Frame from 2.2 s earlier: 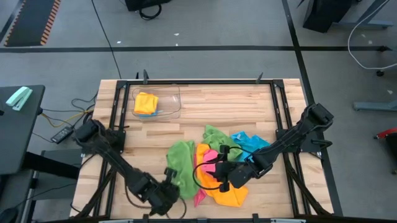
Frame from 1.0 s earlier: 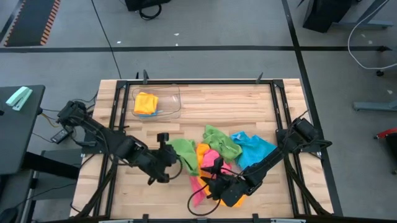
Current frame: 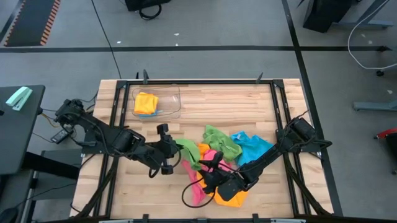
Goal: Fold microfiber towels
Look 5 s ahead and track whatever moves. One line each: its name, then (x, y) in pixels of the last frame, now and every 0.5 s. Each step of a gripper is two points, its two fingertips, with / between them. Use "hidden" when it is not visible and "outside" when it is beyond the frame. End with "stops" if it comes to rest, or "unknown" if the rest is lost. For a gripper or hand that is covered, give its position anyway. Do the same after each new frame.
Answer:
light green microfiber towel: (188, 152) (189, 158) (190, 164) (199, 169) (200, 164) (205, 133) (209, 101) (209, 78) (206, 94) (208, 110) (208, 118)
robot's left gripper: (184, 147)/(184, 147) (183, 146)/(183, 146) (178, 152)/(177, 153) (177, 150)/(177, 150) (177, 149)/(176, 149) (183, 120)/(183, 120) (191, 90)/(191, 90) (193, 58)/(193, 58) (191, 97)/(191, 97) (191, 115)/(190, 116) (191, 123)/(191, 124)
robot's right gripper: (196, 167)/(198, 160) (198, 169)/(198, 169) (203, 172)/(203, 171) (219, 171)/(219, 170) (222, 164)/(222, 163) (226, 124)/(226, 123) (228, 96)/(228, 95) (230, 60)/(230, 60) (217, 103)/(217, 102) (215, 127)/(215, 127) (216, 140)/(216, 140)

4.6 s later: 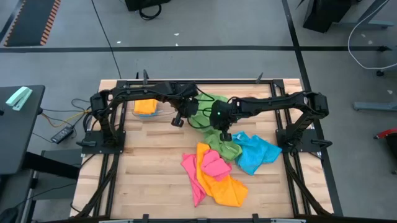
light green microfiber towel: (208, 113) (208, 119) (208, 120) stops
robot's left gripper: (191, 117)/(190, 117) (191, 123)/(191, 124) (190, 130)/(189, 131) (186, 132)/(183, 138) (186, 134)/(184, 138) (177, 133)/(176, 135) (182, 132)/(181, 133) (191, 130)/(191, 131) (190, 135)/(190, 135) stops
robot's right gripper: (215, 129)/(215, 129) (216, 140)/(216, 140) (219, 146)/(217, 141) (224, 146)/(222, 139) (222, 132)/(220, 126) (217, 124)/(215, 118) (207, 115)/(206, 109) (208, 106)/(208, 100) (204, 107)/(204, 102) (203, 102)/(204, 97) (204, 102)/(205, 98)

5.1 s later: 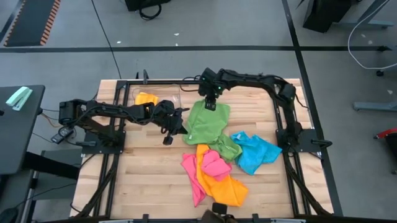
robot's right gripper: (206, 103)/(206, 99) (207, 105)/(208, 101) (207, 105)/(207, 103) (205, 101)/(205, 100) (201, 101)/(202, 96) (205, 104)/(206, 99) (202, 105)/(203, 103) (200, 105)/(200, 105) (193, 101)/(193, 101) stops

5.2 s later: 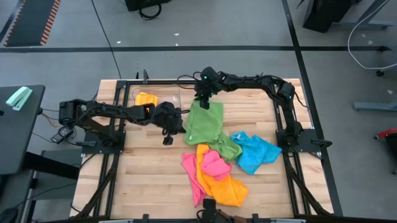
robot's left gripper: (186, 132)/(186, 133) (187, 135)/(185, 138) (188, 141)/(186, 145) (189, 143)/(187, 145) (190, 143)/(189, 144) (190, 143)/(189, 144) (189, 143)/(188, 144) (189, 142)/(188, 144) (189, 143)/(189, 144) (189, 139)/(189, 140) (188, 139)/(187, 140)

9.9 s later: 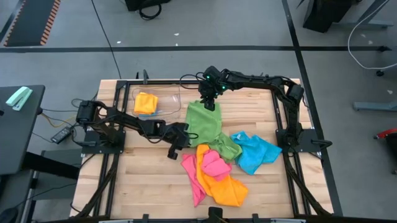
robot's left gripper: (190, 145)/(190, 147) (190, 145)/(190, 145) (187, 141)/(187, 142) (184, 143)/(184, 143) (185, 146)/(185, 146) (186, 142)/(184, 147) (185, 145)/(185, 146) (180, 141)/(180, 142) stops
robot's right gripper: (200, 103)/(201, 99) (200, 103)/(201, 99) (200, 103)/(201, 99) (200, 103)/(200, 98) (200, 103)/(200, 98) (200, 103)/(201, 99) (199, 107)/(199, 103) (203, 122)/(203, 117) (203, 138)/(201, 133) (207, 144)/(204, 135) (211, 145)/(207, 136)

